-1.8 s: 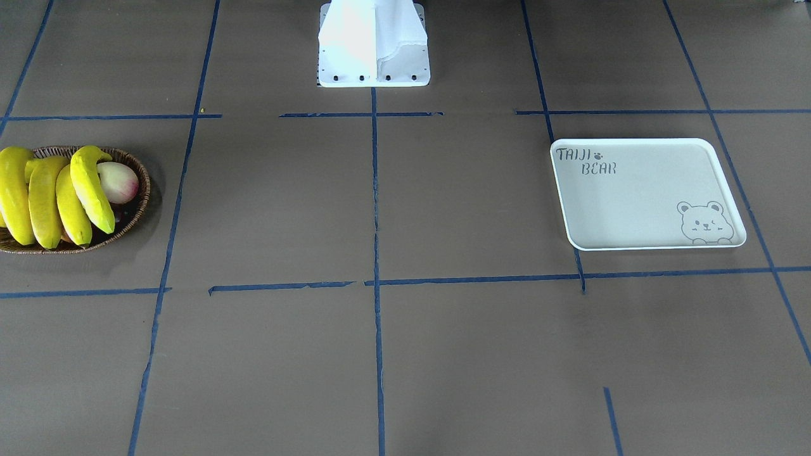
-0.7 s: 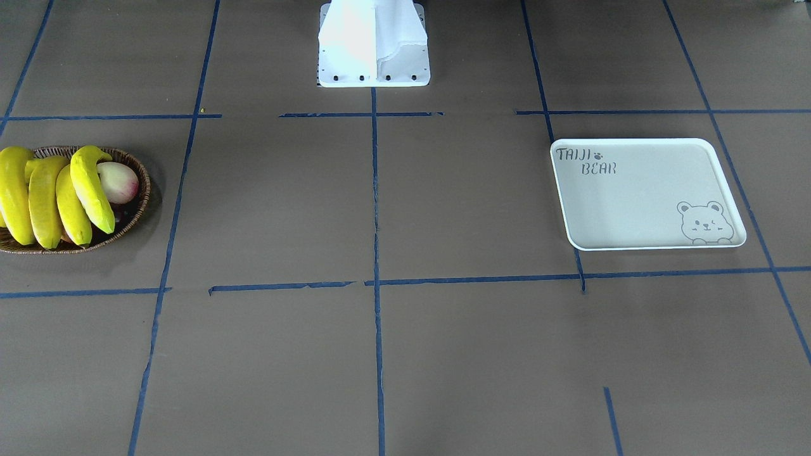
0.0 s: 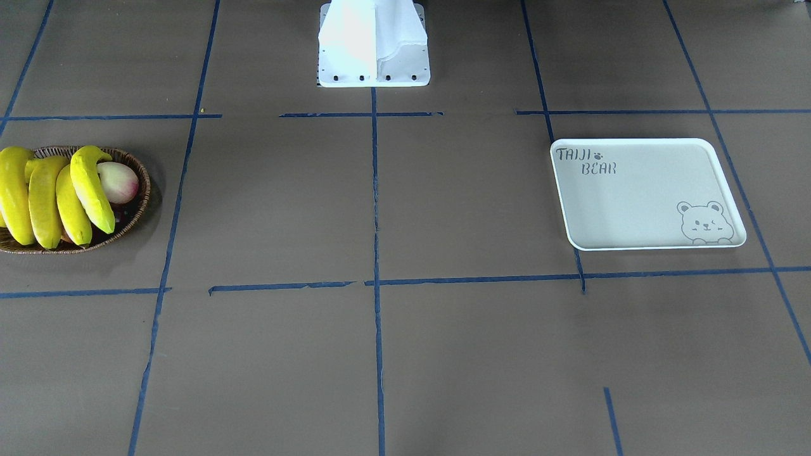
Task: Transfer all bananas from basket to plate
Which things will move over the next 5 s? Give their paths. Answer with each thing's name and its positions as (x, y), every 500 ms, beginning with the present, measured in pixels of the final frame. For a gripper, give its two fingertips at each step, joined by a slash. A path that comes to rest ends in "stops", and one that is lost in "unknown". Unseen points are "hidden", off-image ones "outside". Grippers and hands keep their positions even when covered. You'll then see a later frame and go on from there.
robot's left gripper: outside outside outside outside outside outside outside outside outside outside outside/(772, 173)
robot's right gripper: outside outside outside outside outside (23, 157)/outside (34, 159)/outside (30, 164)/outside (6, 165)/outside outside (2, 181)/outside

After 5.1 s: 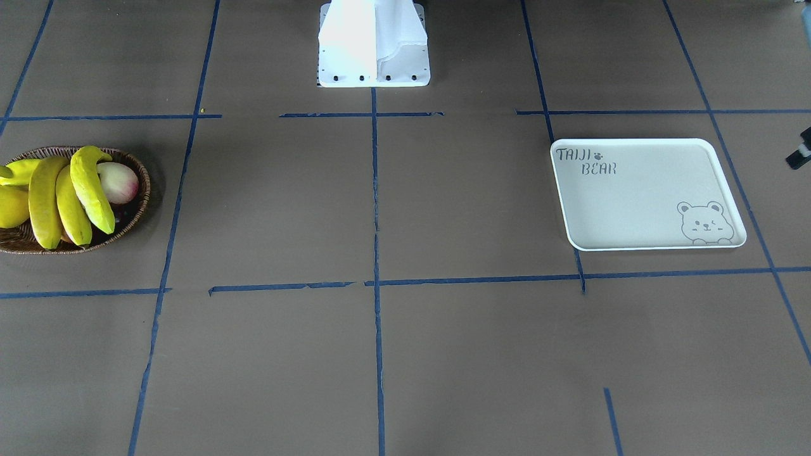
yellow banana: hidden hidden hidden (353, 159) (365, 150) (374, 144) (379, 143) (381, 144) (478, 158) (583, 173) (661, 182)
robot's left gripper: (785, 184)/(746, 180) (640, 206)/(608, 204) (496, 182)/(468, 182) (420, 165)/(390, 164) (398, 166)/(365, 165) (385, 163)/(355, 161) (379, 163)/(356, 162) (375, 167)/(362, 166) (399, 185)/(386, 185) (543, 219)/(533, 221) (677, 200)/(664, 203)
robot's right gripper: (42, 184)/(23, 187) (232, 174)/(215, 178) (333, 139)/(318, 146) (367, 118)/(352, 127) (383, 107)/(369, 116) (386, 104)/(371, 114) (387, 103)/(372, 113) (389, 99)/(366, 114) (385, 82)/(350, 107) (342, 87)/(304, 108) (296, 120)/(256, 135)

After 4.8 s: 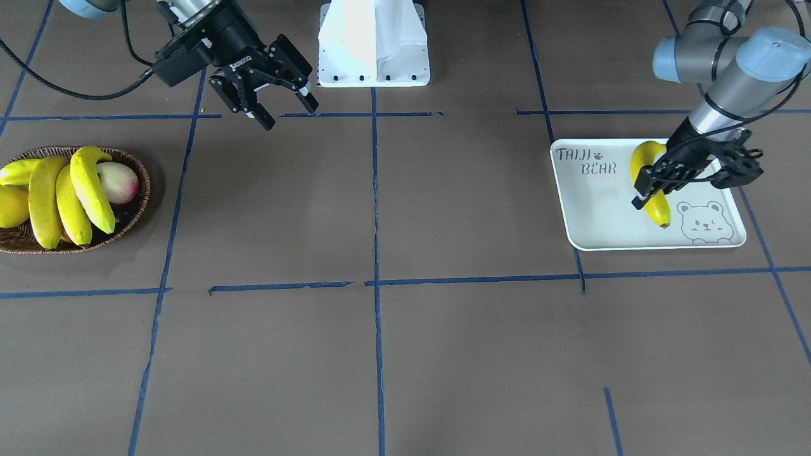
yellow banana: (649, 182) (681, 181) (701, 182) (694, 187) (687, 193) stops
yellow banana: (90, 187) (90, 187) (90, 187) (90, 187) (90, 187) (90, 187) (90, 187) (90, 187) (93, 188) (97, 189) (112, 188)
robot's left gripper: (644, 207)/(632, 209) (701, 199)/(688, 203) (705, 203)/(685, 208) (698, 202)/(663, 210) (686, 202)/(651, 207) (680, 205)/(646, 211) (678, 206)/(644, 213) (673, 207)/(640, 214) stops
robot's right gripper: (312, 108)/(273, 125) (281, 134)/(241, 147) (269, 141)/(228, 153) (207, 149)/(163, 161) (121, 144)/(73, 156) (103, 150)/(56, 160) (115, 151)/(71, 161) (116, 152)/(73, 162) (114, 155)/(77, 164) (108, 158)/(82, 163) (95, 158)/(79, 162)

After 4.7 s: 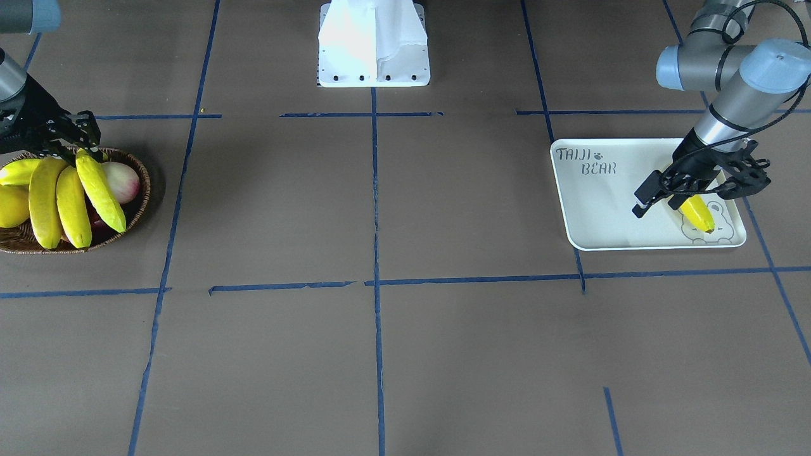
yellow banana: (99, 189) (118, 187) (137, 186) (165, 182) (235, 165) (294, 150) (305, 147) (316, 145) (317, 144) (352, 162) (396, 184)
robot's left gripper: (669, 210)/(636, 216) (669, 210)/(635, 216) (661, 212)/(629, 218) (593, 217)/(568, 224) (465, 174)/(442, 175) (395, 147)/(367, 143) (359, 163)/(328, 161) (324, 160)/(290, 156) (312, 164)/(291, 161) (311, 166)/(298, 164) (346, 194)/(333, 194)
robot's right gripper: (104, 158)/(81, 163) (93, 157)/(76, 160) (108, 145)/(92, 150) (183, 147)/(170, 152) (255, 134)/(245, 142) (301, 115)/(290, 124) (317, 110)/(306, 119) (321, 109)/(310, 118) (321, 108)/(310, 117) (322, 104)/(306, 118) (318, 92)/(290, 118)

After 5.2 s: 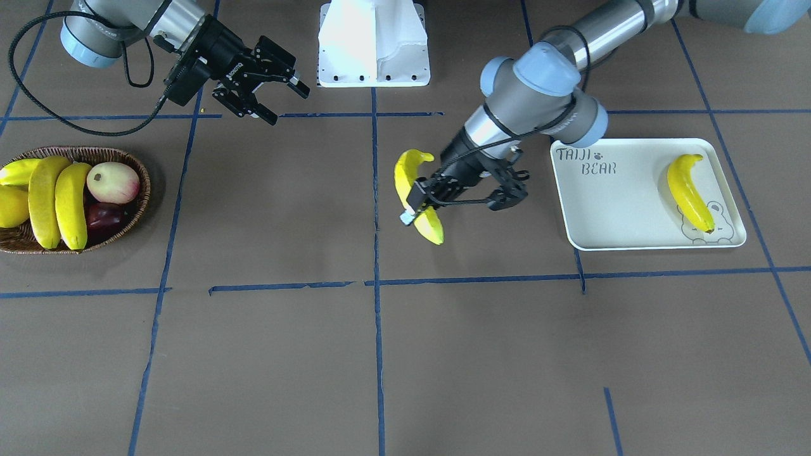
yellow banana: (417, 195) (517, 192) (618, 189) (671, 190) (667, 195) (663, 200) stops
yellow banana: (44, 201) (44, 201) (44, 201) (44, 201) (44, 201) (44, 201) (44, 201) (44, 201) (44, 201) (42, 202) (28, 204)
robot's left gripper: (411, 219)/(400, 221) (562, 225)/(553, 227) (660, 207)/(649, 209) (677, 205)/(657, 209) (676, 198)/(642, 203) (661, 193)/(629, 196) (658, 194)/(626, 198) (652, 194)/(621, 199) stops
robot's right gripper: (307, 94)/(278, 120) (253, 119)/(222, 138) (167, 151)/(128, 164) (148, 156)/(107, 167) (121, 158)/(80, 165) (96, 161)/(52, 166) (77, 154)/(33, 159) (70, 160)/(23, 166) (69, 165)/(26, 170) (60, 170)/(32, 173) (37, 174)/(18, 176)

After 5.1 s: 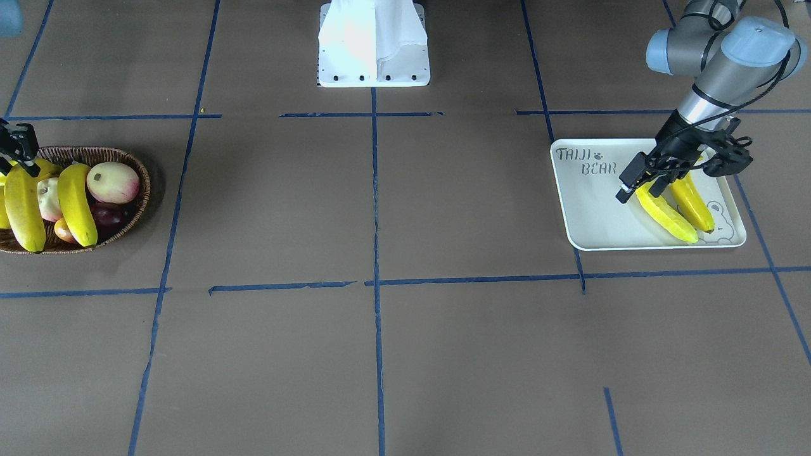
yellow banana: (24, 205) (6, 152) (87, 164) (184, 187) (265, 186) (306, 174) (314, 170) (318, 169) (319, 169) (351, 171) (489, 179)
robot's left gripper: (650, 197)/(620, 202) (647, 197)/(617, 201) (601, 204)/(573, 208) (502, 193)/(477, 196) (420, 167)/(390, 165) (365, 173)/(331, 170) (337, 187)/(300, 186) (323, 178)/(288, 176) (310, 182)/(297, 182) (335, 198)/(322, 199) (487, 205)/(474, 208)
robot's right gripper: (31, 174)/(11, 176) outside (51, 158)/(37, 164) (190, 165)/(177, 171) (287, 148)/(274, 156) (315, 140)/(302, 149) (319, 136)/(306, 145) (319, 132)/(306, 142) (322, 124)/(300, 140) (315, 109)/(283, 134) (247, 128)/(211, 146)

